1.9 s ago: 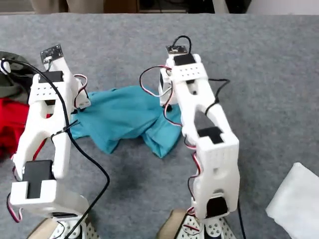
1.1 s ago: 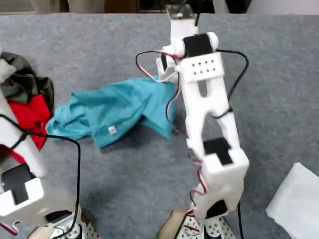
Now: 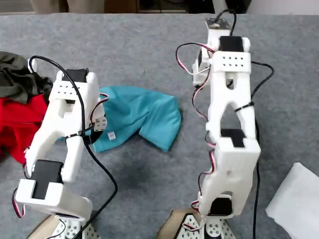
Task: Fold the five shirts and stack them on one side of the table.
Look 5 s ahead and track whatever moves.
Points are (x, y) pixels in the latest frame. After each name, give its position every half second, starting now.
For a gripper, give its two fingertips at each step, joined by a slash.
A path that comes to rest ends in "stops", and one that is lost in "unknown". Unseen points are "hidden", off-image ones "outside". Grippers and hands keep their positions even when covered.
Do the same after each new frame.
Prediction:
teal T-shirt: (122, 117) (122, 117) (122, 117) (122, 117) (122, 118) (122, 118) (122, 116) (117, 107) (107, 104) (96, 101) (92, 98)
left gripper: (97, 139)/(85, 134) (105, 130)/(87, 126) (101, 143)/(89, 130) (101, 140)/(90, 130) (99, 145)/(91, 137) (95, 141)/(92, 138) (91, 131)/(88, 129) (73, 92)/(69, 89) (63, 85)/(58, 83) (53, 79)/(48, 78) (47, 77)/(42, 77)
right gripper: (200, 87)/(210, 87) (208, 88)/(216, 88) (208, 89)/(216, 89) (208, 89)/(216, 89) (208, 89)/(216, 89) (208, 89)/(216, 89) (208, 89)/(216, 89) (210, 83)/(218, 83) (182, 102)/(187, 100) (153, 122)/(156, 117) (141, 122)/(143, 117)

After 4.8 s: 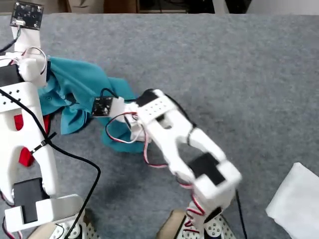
teal T-shirt: (90, 100) (95, 96) (101, 92) (106, 89) (106, 89) (106, 89) (106, 89) (106, 89) (106, 89) (106, 89) (104, 86)
left gripper: (47, 75)/(42, 75) (46, 79)/(42, 80) (49, 86)/(45, 86) (54, 93)/(50, 94) stops
right gripper: (137, 133)/(138, 127) (148, 106)/(150, 101) (159, 86)/(162, 82) (166, 80)/(171, 74) (163, 104)/(166, 93) (156, 124)/(157, 110) (153, 123)/(154, 110) (151, 123)/(152, 110) (151, 118)/(151, 110) (151, 113)/(151, 110) (156, 89)/(157, 85)

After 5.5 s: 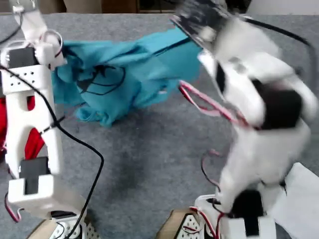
teal T-shirt: (121, 74) (167, 55) (172, 95) (167, 121) (158, 125) stops
left gripper: (59, 62)/(55, 63) (31, 8)/(24, 10) (72, 56)/(67, 56) (102, 108)/(98, 106) (106, 111)/(100, 109) (116, 109)/(99, 104) (103, 123)/(93, 112) (100, 126)/(92, 115) (101, 117)/(96, 110) (101, 118)/(96, 111) (102, 121)/(95, 112)
right gripper: (202, 49)/(208, 45) (315, 46)/(318, 44) (313, 48)/(318, 45) (236, 63)/(241, 60) (208, 77)/(212, 75) (209, 81)/(213, 79) stops

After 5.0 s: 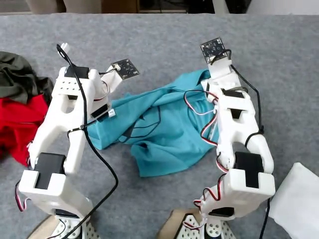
teal T-shirt: (159, 125) (159, 125) (159, 125) (159, 125) (159, 125) (159, 125) (159, 125) (158, 124) (157, 123) (157, 122) (150, 113)
left gripper: (102, 121)/(95, 112) (100, 118)/(95, 112) (103, 105)/(94, 97) (111, 118)/(96, 104) (102, 112)/(97, 106) (106, 122)/(97, 107) (94, 119)/(86, 105) (96, 114)/(89, 103) (98, 108)/(93, 101) (99, 102)/(96, 99) (93, 74)/(90, 70)

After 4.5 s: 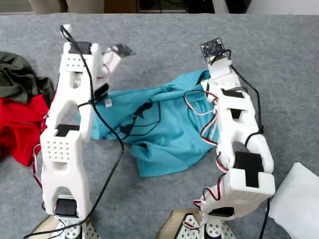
teal T-shirt: (157, 122) (150, 113) (140, 101) (135, 109) (135, 117) (135, 117) (135, 117) (135, 117) (135, 117) (134, 117) (131, 104)
left gripper: (99, 102)/(96, 99) (93, 74)/(90, 70) (81, 58)/(76, 54) (57, 55)/(52, 50) (81, 62)/(71, 59) (139, 74)/(121, 75) (138, 78)/(124, 85) (144, 84)/(131, 89) (136, 87)/(132, 88) (133, 86)/(129, 87) (95, 47)/(90, 49)
right gripper: (208, 81)/(212, 80) (208, 81)/(212, 80) (206, 80)/(210, 78) (206, 80)/(210, 78) (206, 81)/(210, 79) (206, 81)/(210, 80) (206, 81)/(210, 80) (206, 81)/(210, 80) (206, 81)/(210, 80) (206, 81)/(210, 80) (216, 65)/(221, 64)

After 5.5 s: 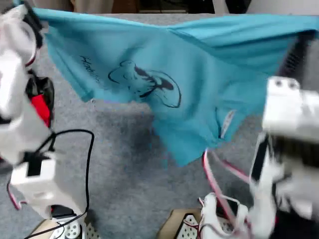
teal T-shirt: (169, 72) (159, 117) (152, 144) (150, 118) (140, 103) (140, 104) (142, 114) (141, 124) (141, 129) (142, 132) (142, 134)
left gripper: (26, 6)/(20, 9) (6, 46)/(2, 50) (24, 69)/(17, 71) (48, 64)/(42, 66) (59, 46)/(54, 48) (63, 49)/(58, 50) (69, 56)/(58, 58) (71, 70)/(60, 70) (70, 99)/(60, 93) (67, 122)/(59, 113) (66, 135)/(59, 125)
right gripper: (306, 33)/(314, 32) outside (296, 109)/(301, 111) (251, 17)/(257, 16) (216, 11)/(221, 8) (201, 19)/(205, 15) (196, 39)/(200, 35) (194, 78)/(197, 74) (193, 127)/(197, 123) (195, 159)/(198, 154) (196, 173)/(198, 168)

